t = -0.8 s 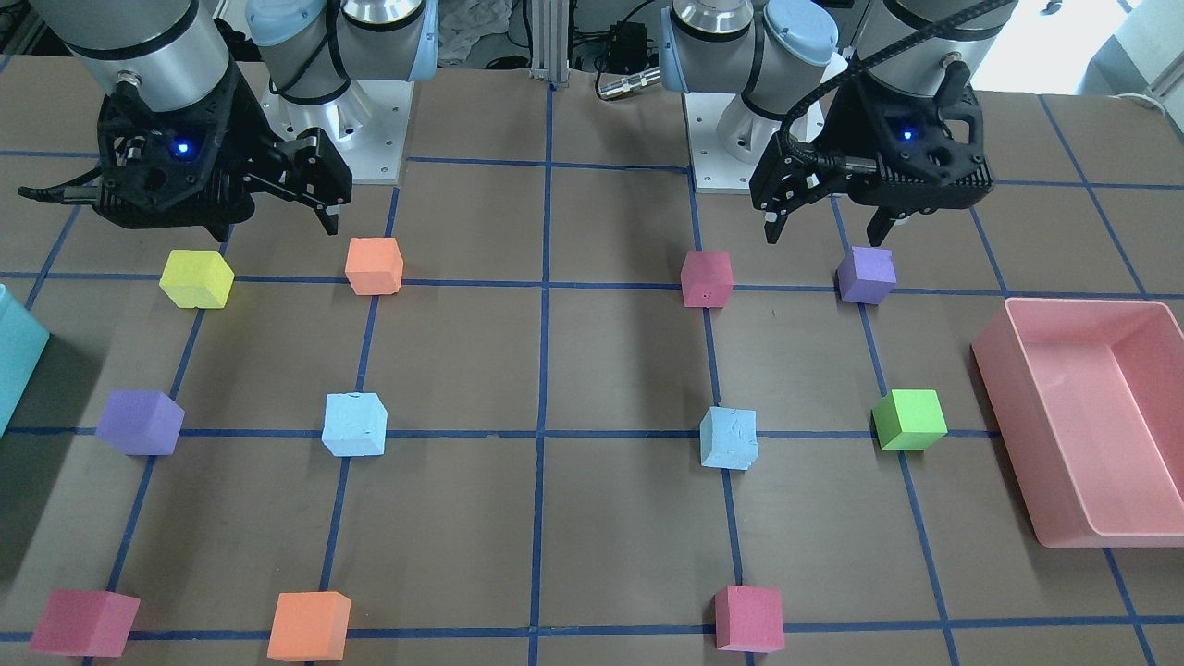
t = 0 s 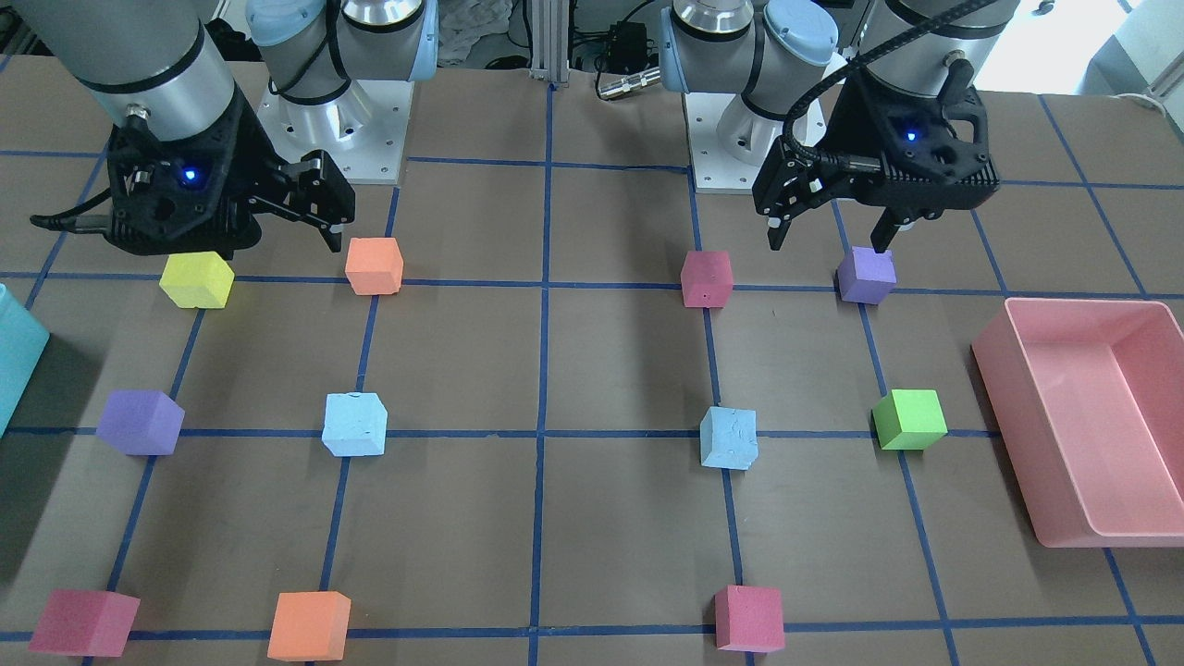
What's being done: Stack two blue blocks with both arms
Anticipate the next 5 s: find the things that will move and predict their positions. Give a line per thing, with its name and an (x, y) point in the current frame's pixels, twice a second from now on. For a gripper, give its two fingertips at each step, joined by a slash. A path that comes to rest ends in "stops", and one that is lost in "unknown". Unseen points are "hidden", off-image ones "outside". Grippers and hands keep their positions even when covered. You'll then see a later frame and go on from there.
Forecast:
light blue block: (353, 424) (359, 424) (365, 425) (388, 417) (464, 379) (538, 342) stops
light blue block: (729, 438) (729, 438) (729, 438) (729, 438) (729, 438) (729, 438) (729, 438) (729, 438) (729, 438) (729, 438) (696, 421)
robot's left gripper: (869, 246)/(777, 244) (868, 245)/(776, 243) (866, 245)/(774, 243) (863, 245)/(771, 243) (862, 244)/(770, 242) (862, 245)/(770, 243) (858, 246)/(767, 243) (817, 305)/(737, 304) (777, 377)/(707, 376) (764, 415)/(697, 414) (747, 422)/(701, 420)
robot's right gripper: (334, 247)/(235, 254) (358, 372)/(276, 377) (388, 418)/(323, 426) (412, 413)/(369, 419) (547, 349)/(507, 349) (558, 341)/(518, 341) (559, 328)/(488, 330) (439, 279)/(345, 285) (370, 251)/(272, 267) (347, 200)/(252, 211) (337, 236)/(237, 246)

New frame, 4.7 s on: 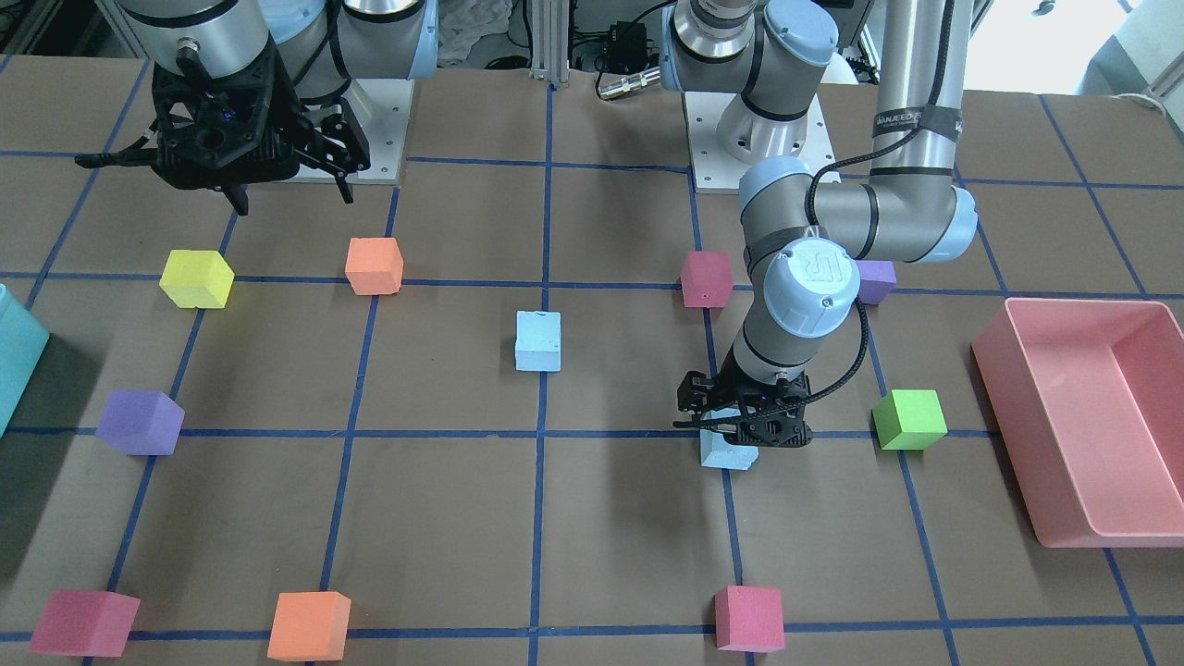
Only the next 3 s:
light blue block: (729, 438) (673, 408) (617, 378) (567, 349) (539, 324) stops
robot's left gripper: (759, 419)/(694, 417) (741, 424)/(704, 421) (657, 383)/(626, 382) (566, 322)/(536, 321) (544, 303)/(515, 302) (549, 304)/(517, 304) (605, 293)/(538, 294)

